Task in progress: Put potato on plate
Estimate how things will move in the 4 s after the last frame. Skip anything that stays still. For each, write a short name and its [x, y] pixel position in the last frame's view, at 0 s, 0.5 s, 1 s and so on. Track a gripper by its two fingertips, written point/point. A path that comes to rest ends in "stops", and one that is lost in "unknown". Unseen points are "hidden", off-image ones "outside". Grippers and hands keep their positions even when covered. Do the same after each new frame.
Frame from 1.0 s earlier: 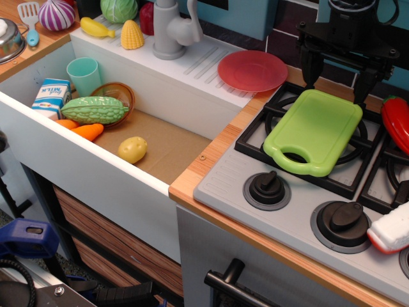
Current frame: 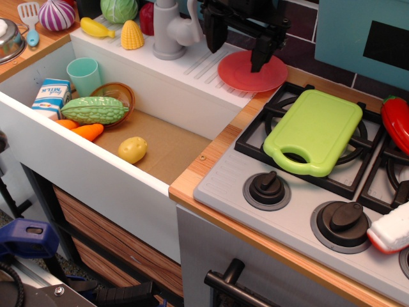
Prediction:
yellow toy potato: [132, 150] [132, 150] [132, 150] [132, 150] [132, 150] [131, 151] [128, 152] [176, 79] [257, 50]
black robot gripper: [213, 52]/[255, 72] [149, 79]/[188, 97] [116, 102]/[151, 116] [110, 120]/[142, 134] [107, 147]/[139, 160] [110, 154]/[140, 168] [112, 157]/[140, 169] [163, 81]/[190, 96] [244, 52]/[271, 68]

